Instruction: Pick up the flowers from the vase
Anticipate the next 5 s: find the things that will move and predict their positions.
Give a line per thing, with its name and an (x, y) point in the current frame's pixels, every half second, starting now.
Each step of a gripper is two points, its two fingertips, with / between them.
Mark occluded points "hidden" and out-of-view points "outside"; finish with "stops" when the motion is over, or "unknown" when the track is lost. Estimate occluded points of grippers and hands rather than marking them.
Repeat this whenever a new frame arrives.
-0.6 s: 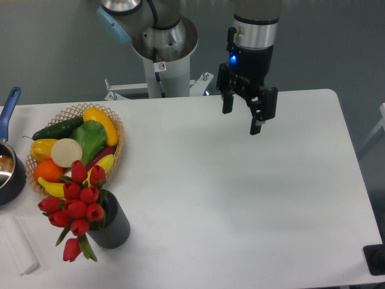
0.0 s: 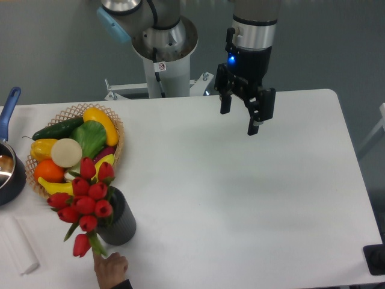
red tulip bouquet: (86, 206) (95, 202) (103, 199) (112, 195) (112, 195) (112, 195) (112, 195) (112, 195) (113, 197) (115, 200) (115, 194)
dark gray ribbed vase: (115, 217) (119, 215) (122, 212) (126, 210) stops
gripper: (251, 133)/(226, 114) (251, 132)/(221, 114) (217, 148)/(182, 130) (183, 165)/(150, 142) (166, 185)/(137, 160) (157, 198)/(129, 171) (147, 203)/(121, 175) (140, 213)/(115, 184) (131, 211)/(115, 191) (127, 207)/(116, 195) (126, 201)/(115, 188)

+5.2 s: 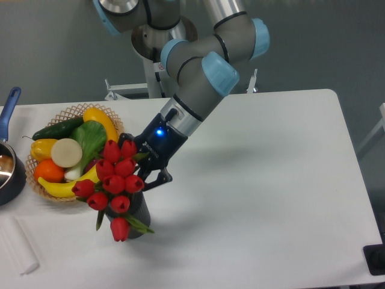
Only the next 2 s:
red tulip bouquet: (114, 189) (114, 179) (126, 171) (137, 163) (146, 157)
gripper: (124, 197)/(112, 184) (122, 189)/(109, 176) (129, 184)/(114, 170) (141, 180)/(124, 166) (141, 175)/(123, 161)

